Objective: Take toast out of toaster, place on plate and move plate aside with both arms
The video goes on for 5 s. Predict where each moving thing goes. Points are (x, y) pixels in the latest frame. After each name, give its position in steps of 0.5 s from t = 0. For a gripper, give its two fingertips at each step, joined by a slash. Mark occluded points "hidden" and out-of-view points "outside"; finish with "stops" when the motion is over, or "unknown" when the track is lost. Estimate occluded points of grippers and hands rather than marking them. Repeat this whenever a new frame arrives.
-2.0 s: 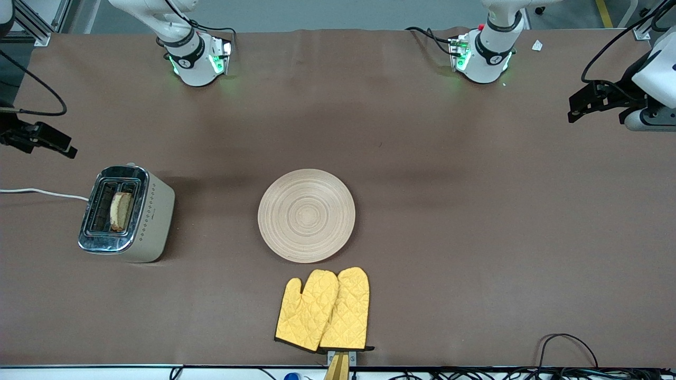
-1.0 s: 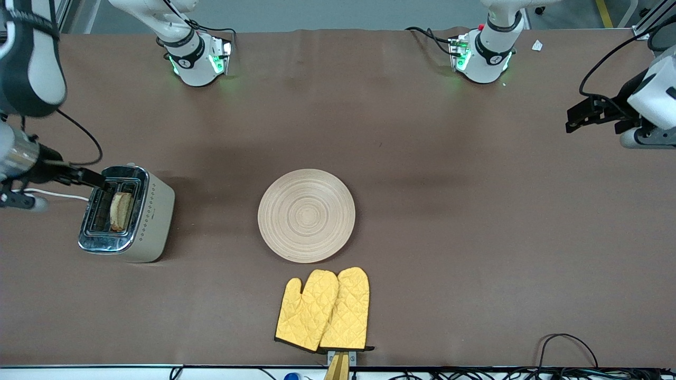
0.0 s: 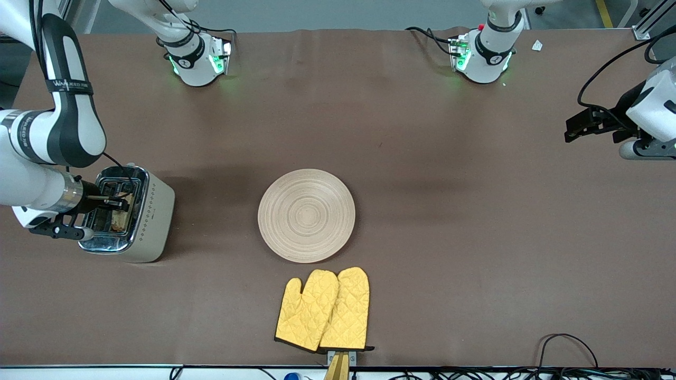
slice of toast: (121, 212) (118, 212) (144, 209) (231, 216) (295, 219) (304, 220) (281, 220) (275, 217) stops
robot's left gripper: (568, 138)/(612, 139) (567, 138)/(611, 139) (566, 138)/(610, 139) (567, 139)/(611, 139) (567, 139)/(611, 139) (560, 138)/(604, 139) (555, 139)/(599, 141) (555, 140)/(599, 142) (520, 159)/(556, 165) (428, 204)/(453, 216) (366, 208)/(381, 215)
robot's right gripper: (116, 206)/(126, 208) (106, 208)/(110, 208) (132, 197)/(136, 197) (221, 205)/(225, 205) (298, 209)/(301, 209) (288, 217)/(291, 217) (261, 216)/(264, 216) (239, 214)/(254, 214) (197, 210)/(224, 212) (112, 204)/(142, 208) (49, 162)/(85, 164)

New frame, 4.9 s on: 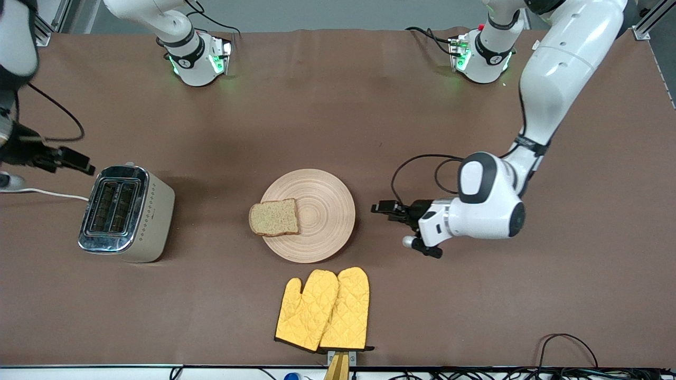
slice of toast: (275, 217) (275, 217) (275, 217) (274, 223) (274, 233) (291, 244) (365, 256) (436, 264) (465, 255) stops
round wooden plate: (306, 215) (306, 215) (306, 215) (304, 216) (308, 225) (327, 235) (401, 246) (471, 254) (496, 243) stops
robot's left gripper: (373, 208)/(389, 216) (351, 212)/(362, 216) (345, 214)/(354, 216) (347, 215)/(349, 215) (342, 216)/(344, 216) (378, 233)/(379, 233) (465, 248)/(466, 248) (522, 247)/(523, 248) (544, 236)/(545, 236) (543, 234)/(544, 235) (575, 239)/(585, 241)
robot's right gripper: (57, 170)/(92, 173) (32, 140)/(72, 142) (40, 140)/(81, 141) (33, 137)/(76, 139) (33, 139)/(78, 142) (35, 139)/(79, 141) (28, 139)/(72, 142) stops

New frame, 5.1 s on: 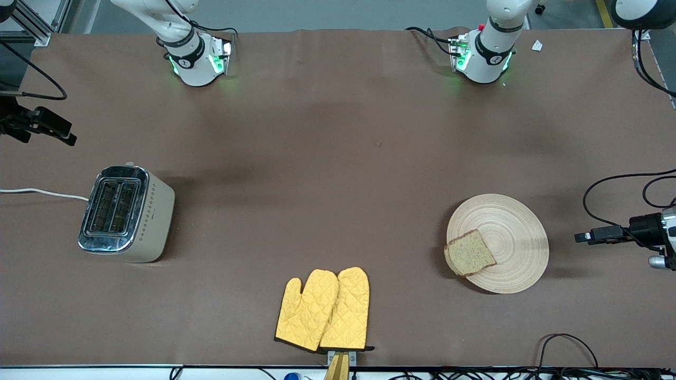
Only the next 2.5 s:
robot's left gripper: (577, 239)/(588, 241) (574, 230)/(602, 234) (556, 201)/(592, 204) (567, 167)/(612, 171) (574, 135)/(623, 137) (568, 107)/(616, 107)

